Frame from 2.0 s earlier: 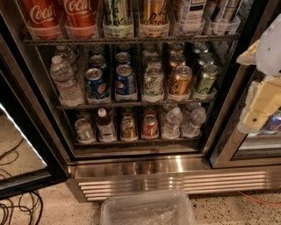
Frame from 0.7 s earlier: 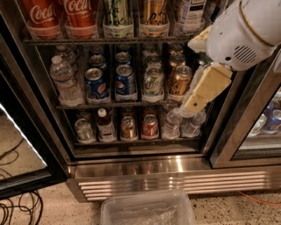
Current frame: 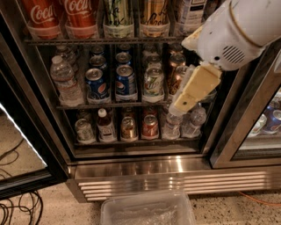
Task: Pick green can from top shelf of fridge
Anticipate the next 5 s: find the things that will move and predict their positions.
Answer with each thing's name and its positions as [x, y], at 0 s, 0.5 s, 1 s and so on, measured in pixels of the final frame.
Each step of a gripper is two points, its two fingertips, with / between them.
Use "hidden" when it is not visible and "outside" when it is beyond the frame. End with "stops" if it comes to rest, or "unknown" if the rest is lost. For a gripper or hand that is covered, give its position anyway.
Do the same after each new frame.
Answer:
robot gripper: [173, 113]/[182, 44] [132, 102]/[158, 34] [94, 91]/[128, 24] [67, 85]/[104, 21] [60, 86]/[101, 25] [46, 104]/[101, 39] [37, 110]/[97, 45] [38, 110]/[98, 45] [41, 107]/[106, 42] [45, 104]/[116, 39] [50, 99]/[122, 36]

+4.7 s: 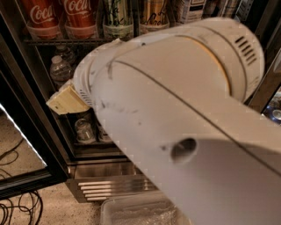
robot gripper: [47, 103]/[119, 39] [52, 97]/[124, 34] [57, 91]/[130, 30] [81, 75]/[155, 23] [81, 61]/[155, 16] [73, 50]/[149, 9] [71, 44]/[145, 7] [67, 35]/[137, 4] [60, 36]/[128, 12] [58, 38]/[124, 18] [63, 35]/[126, 11]

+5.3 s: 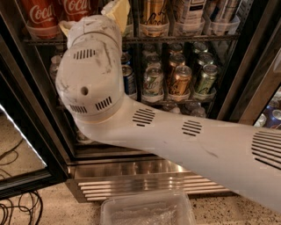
robot gripper: [60, 23]/[123, 0] [57, 16]/[117, 0] [56, 17]/[118, 0] [55, 19]/[121, 0] [60, 18]/[124, 2] [69, 16]/[128, 5] [77, 14]/[131, 7] [83, 8]/[133, 3] [88, 6]/[133, 1] [92, 3]/[134, 0] [94, 0]/[132, 0]

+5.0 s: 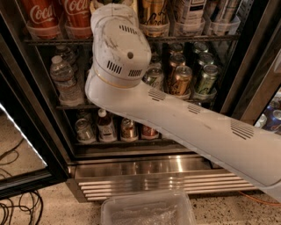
green La Croix can: [118, 17] [116, 16] [115, 15] [115, 13] hidden hidden hidden [129, 2] [119, 4] [90, 15] [70, 22]
robot gripper: [94, 0]/[132, 0] [96, 1]/[131, 0] [97, 1]/[130, 0] [96, 0]/[129, 0] outside outside [115, 0]/[151, 0] [108, 0]/[147, 0] [94, 0]/[134, 0] [58, 0]/[100, 0] [32, 2]/[79, 0]

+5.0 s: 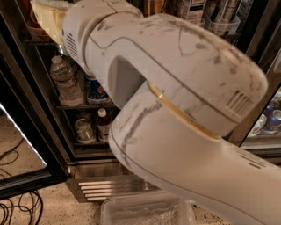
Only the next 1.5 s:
green La Croix can: [70, 22] [73, 35] [82, 60] [82, 95]
robot gripper: [32, 2]/[79, 0] [37, 19]/[84, 11] [53, 54]/[97, 44] [51, 92]/[97, 78]

